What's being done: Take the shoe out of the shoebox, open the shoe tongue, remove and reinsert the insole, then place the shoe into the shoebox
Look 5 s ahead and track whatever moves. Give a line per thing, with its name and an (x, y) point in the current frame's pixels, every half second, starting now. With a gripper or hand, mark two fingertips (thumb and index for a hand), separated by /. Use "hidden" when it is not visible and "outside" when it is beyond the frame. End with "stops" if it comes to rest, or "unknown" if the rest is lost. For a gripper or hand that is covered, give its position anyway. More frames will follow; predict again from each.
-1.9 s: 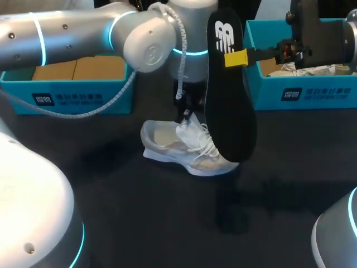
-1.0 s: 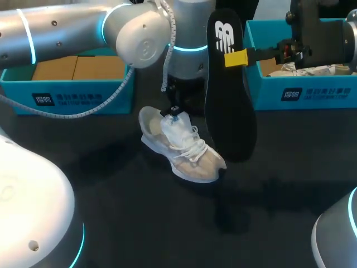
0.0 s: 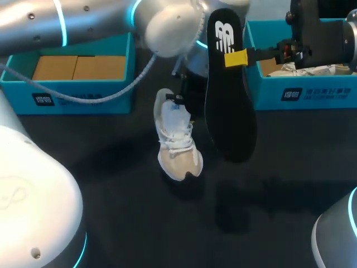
white and beige sneaker: (177, 137) (185, 135) (190, 138) (191, 141) stops
black and blue insole: (230, 88) (230, 88) (230, 88) (230, 88) (230, 88) (230, 88) (230, 88) (230, 88) (230, 88) (233, 85) (245, 69)
robot's left gripper: (184, 125)/(182, 125) (194, 124)/(192, 124) (198, 127)/(196, 127) (203, 132)/(198, 131) (214, 127)/(189, 123) (217, 117)/(188, 115) (211, 107)/(181, 108) (197, 98)/(167, 102) (191, 97)/(163, 104) (195, 83)/(169, 96) (184, 70)/(164, 90)
robot's right gripper: (225, 62)/(225, 62) (225, 62)/(225, 62) (225, 62)/(225, 62) (225, 62)/(225, 62) (225, 62)/(225, 62) (225, 62)/(225, 62) (225, 62)/(225, 62) (225, 62)/(225, 62) (225, 62)/(225, 62) (227, 59)/(227, 60) (242, 39)/(241, 39)

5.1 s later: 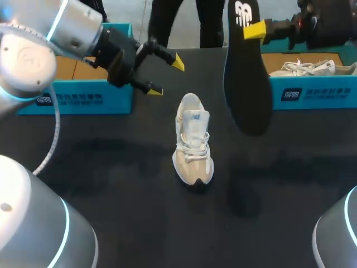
black and blue insole: (248, 65) (249, 68) (242, 65) (237, 62) (228, 63) (211, 71) (201, 73) (197, 75) (195, 76) (193, 76) (188, 74)
human hand: outside outside outside outside outside outside outside outside (49, 27)/(42, 32) (91, 21)/(85, 26) outside
robot's left gripper: (182, 69)/(163, 91) (178, 66)/(165, 91) (177, 64)/(170, 92) (180, 64)/(175, 92) (184, 62)/(179, 89) (189, 61)/(186, 88) (193, 61)/(190, 88) (193, 65)/(192, 83) (196, 72)/(196, 75) (195, 73)/(195, 75) (189, 70)/(189, 72)
robot's right gripper: (244, 35)/(244, 36) (246, 41)/(246, 42) (234, 36)/(234, 37) (234, 35)/(234, 36) (224, 38)/(224, 38) (208, 45)/(208, 46) (197, 49)/(197, 49) (194, 51)/(194, 52) (190, 52)/(190, 53) (190, 48)/(191, 57) (200, 47)/(205, 73)

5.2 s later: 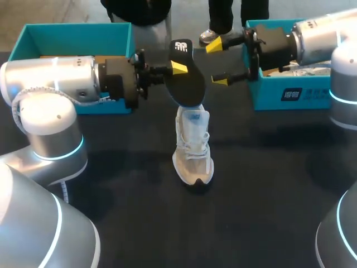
black and blue insole: (185, 74) (183, 77) (181, 80) (177, 81) (176, 81) (176, 80) (174, 81) (172, 80) (171, 76) (172, 71) (171, 70)
human hand: outside outside outside (191, 21)/(199, 20) (144, 77)/(148, 91) (153, 103)/(164, 123) (76, 72)/(78, 84) outside outside outside outside
robot's left gripper: (187, 70)/(187, 72) (186, 72)/(186, 73) (183, 76)/(183, 78) (180, 76)/(180, 78) (179, 76)/(179, 78) (179, 76)/(179, 78) (178, 76)/(178, 78) (173, 72)/(173, 75) (173, 77)/(173, 79) (175, 69)/(175, 71) (174, 68)/(174, 69)
robot's right gripper: (207, 52)/(212, 78) (214, 54)/(220, 80) (218, 58)/(223, 83) (232, 69)/(238, 93) stops

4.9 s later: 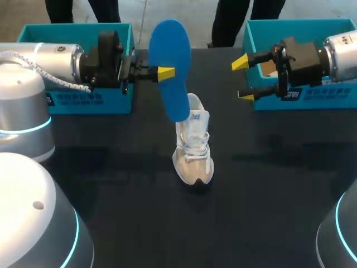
black and blue insole: (171, 68) (171, 78) (170, 89) (172, 95) (176, 99) (179, 101) stops
robot's left gripper: (175, 69)/(175, 70) (174, 76)/(174, 76) (173, 80)/(173, 79) (176, 84)/(175, 83) (179, 86)/(179, 84) (181, 87)/(181, 85) stops
robot's right gripper: (232, 69)/(238, 93) (232, 69)/(238, 93) (232, 69)/(238, 93) (232, 69)/(238, 93) (231, 69)/(238, 92) (219, 62)/(236, 84) (201, 58)/(226, 77) (199, 57)/(226, 75) (186, 63)/(218, 73) (163, 68)/(200, 74) (154, 75)/(192, 75)

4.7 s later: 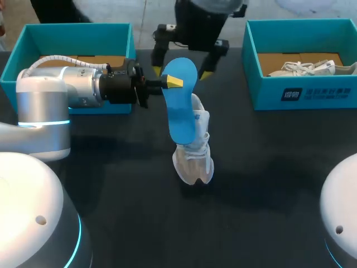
robot's right gripper: (159, 74)/(197, 77) (153, 76)/(191, 75) (151, 76)/(189, 73) (150, 74)/(189, 71) (174, 75)/(211, 72) (196, 76)/(232, 75) (208, 75)/(238, 79) (214, 76)/(236, 86) (220, 81)/(233, 96) (227, 84)/(234, 102) (228, 83)/(232, 102)

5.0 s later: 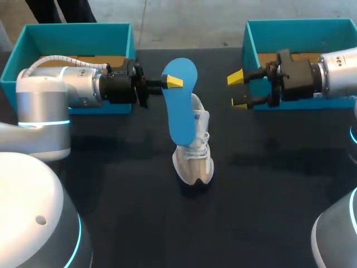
black and blue insole: (181, 100) (181, 100) (181, 95) (175, 77) (173, 59) (172, 53) (171, 54) (171, 59) (174, 61) (176, 63) (177, 64)
robot's left gripper: (183, 85)/(182, 83) (183, 85)/(182, 83) (183, 81)/(183, 80) (177, 69)/(177, 68) (176, 59)/(176, 59) (176, 58)/(175, 59) (175, 57)/(175, 58) (174, 60)/(174, 62) (178, 60)/(178, 62) (179, 62)/(179, 63) (179, 64)/(179, 65)

